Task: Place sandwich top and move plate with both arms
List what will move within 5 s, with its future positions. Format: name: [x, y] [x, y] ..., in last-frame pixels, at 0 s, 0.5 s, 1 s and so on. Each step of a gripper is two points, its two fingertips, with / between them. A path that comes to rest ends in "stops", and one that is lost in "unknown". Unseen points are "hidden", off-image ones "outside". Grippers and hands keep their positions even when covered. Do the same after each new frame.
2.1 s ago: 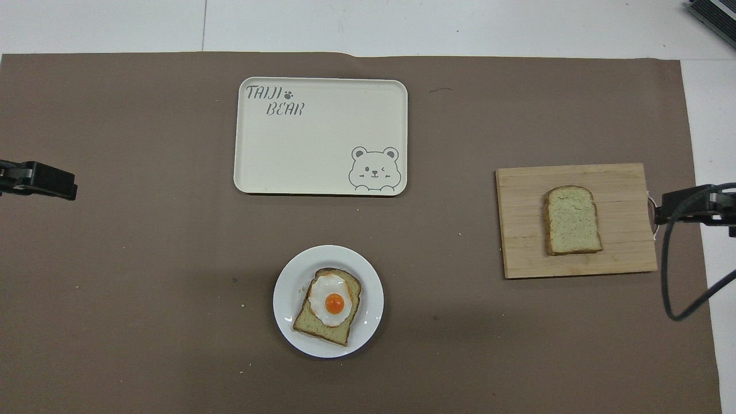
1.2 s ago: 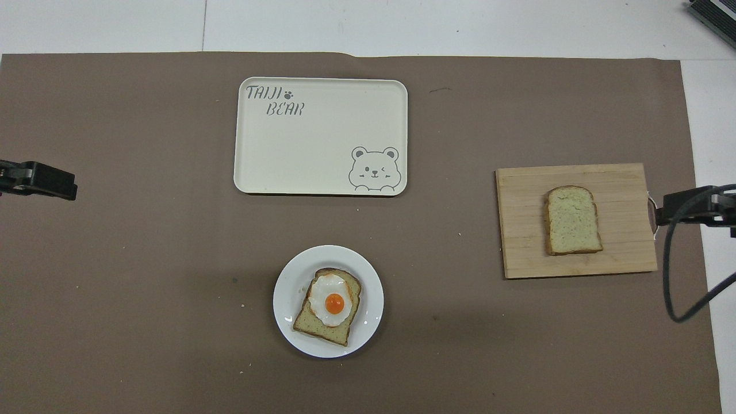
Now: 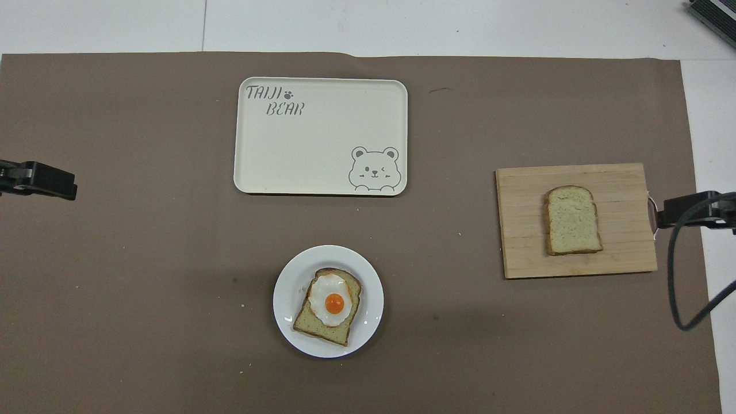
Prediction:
robot's right gripper: [734, 226]/[664, 220] [729, 227]/[659, 224] [728, 226]/[659, 223] [722, 224]/[654, 221] [729, 218]/[662, 213] [701, 188]/[640, 185] [669, 167]/[616, 171] [632, 171]/[589, 181] [612, 184]/[575, 195] [610, 196]/[575, 206] [603, 200]/[569, 209]

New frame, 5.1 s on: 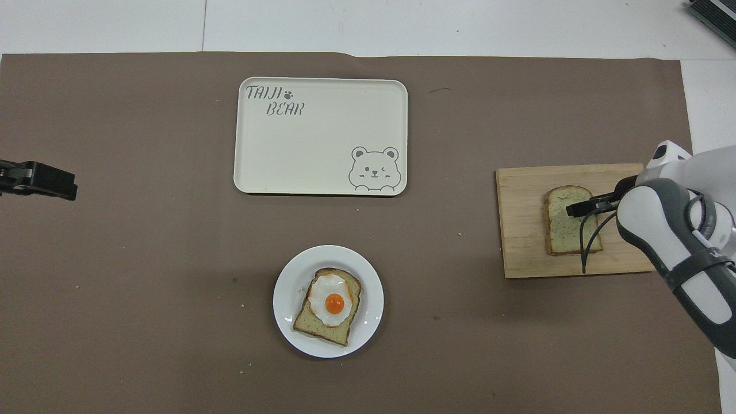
plain bread slice: [573, 220] [573, 219] [573, 219] [573, 219] [573, 219] [570, 214] [567, 217] [561, 227] [512, 233] [449, 247] [385, 264]
robot's right gripper: [602, 202]/[569, 210] [594, 206]/[570, 212] [585, 208]/[579, 209] [584, 208]/[580, 209] [584, 208]/[580, 209] [584, 203]/[580, 204] [588, 200]/[584, 201] [577, 214]/[573, 215] [526, 220]/[521, 221] [466, 233]/[461, 234] [404, 251]/[399, 252]

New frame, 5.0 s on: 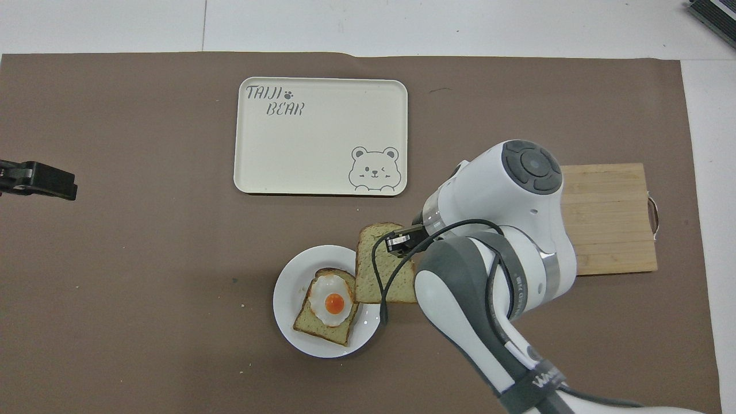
plain bread slice: [385, 263] [341, 280] [325, 291] [322, 297] stops
robot's left gripper: [65, 192]/outside [65, 192]/outside [65, 192]/outside [65, 192]/outside [65, 192]/outside [64, 192]/outside [72, 190]/[4, 187] [89, 189]/[34, 185] [135, 197]/[93, 191] [162, 209]/[127, 202] [208, 227]/[182, 220]
robot's right gripper: [404, 251]/[399, 252] [367, 268]/[361, 269] [342, 279]/[337, 280] [339, 289]/[334, 291] [342, 286]/[337, 287] [348, 284]/[331, 287] [384, 257]/[343, 261] [450, 220]/[406, 222] [512, 209]/[465, 206] [586, 197]/[535, 189] [649, 193]/[590, 184]

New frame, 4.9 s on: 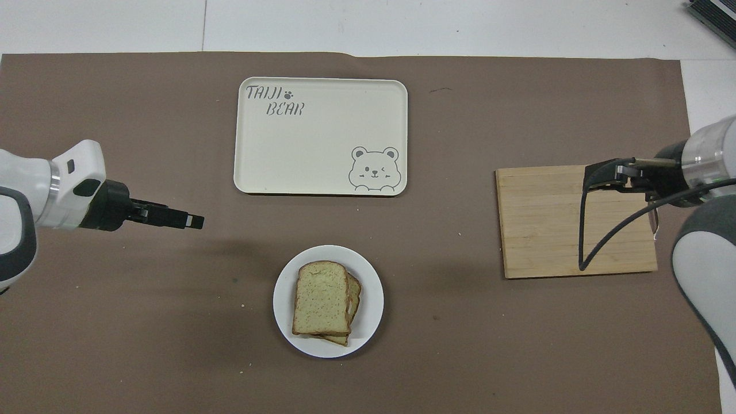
plain bread slice: [322, 299] [322, 299] [322, 299] [322, 299] [322, 299] [324, 299] [327, 295] [322, 284] [309, 260] [307, 205] [308, 156]
white round plate: [328, 301] [328, 301] [328, 301] [328, 301] [328, 301] [330, 301] [333, 298] [327, 286] [316, 263] [313, 208] [313, 160]
toast with fried egg: [329, 307] [329, 307] [329, 307] [329, 307] [329, 307] [331, 307] [334, 303] [328, 292] [318, 268] [316, 213] [315, 164]
robot's left gripper: [199, 222]/[172, 216] [244, 253]/[223, 249] [264, 288]/[244, 285] [281, 299]/[264, 299] [282, 299]/[270, 300] [284, 302]/[276, 304] [290, 306]/[289, 306] [282, 296]/[281, 296] [267, 273]/[267, 274] [264, 216]/[263, 217] [268, 164]/[268, 165]
robot's right gripper: [646, 194]/[587, 185] [708, 190]/[643, 177] outside/[706, 196] outside/[671, 206] outside/[669, 207] outside/[673, 210] outside/[673, 213] outside/[672, 218] outside/[669, 219] outside/[671, 214] outside/[670, 213]

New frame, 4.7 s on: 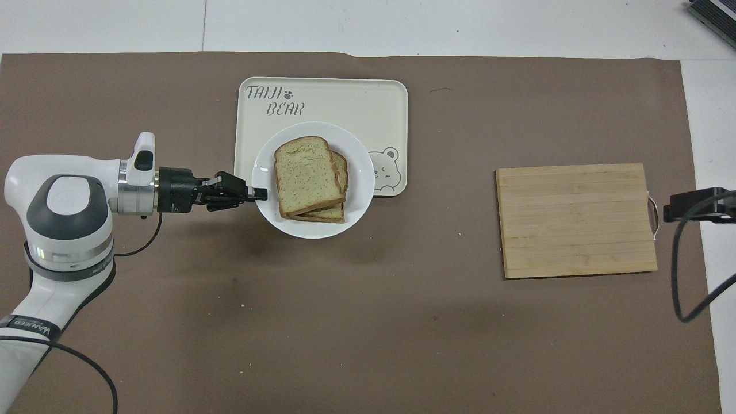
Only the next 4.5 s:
plain bread slice: [307, 177] [308, 140] [306, 131] [307, 136] stops
white round plate: [313, 181] [314, 143] [311, 135] [312, 140] stops
toast with fried egg: [315, 185] [315, 148] [312, 138] [313, 143] stops
robot's left gripper: [264, 192]/[264, 193] [272, 150]/[272, 151] [263, 147]/[263, 148] [267, 151]/[267, 152] [276, 149]/[273, 152] [255, 130]/[240, 146] [221, 125]/[194, 141] [186, 134]/[144, 143] [123, 151]/[67, 155] [68, 197]/outside

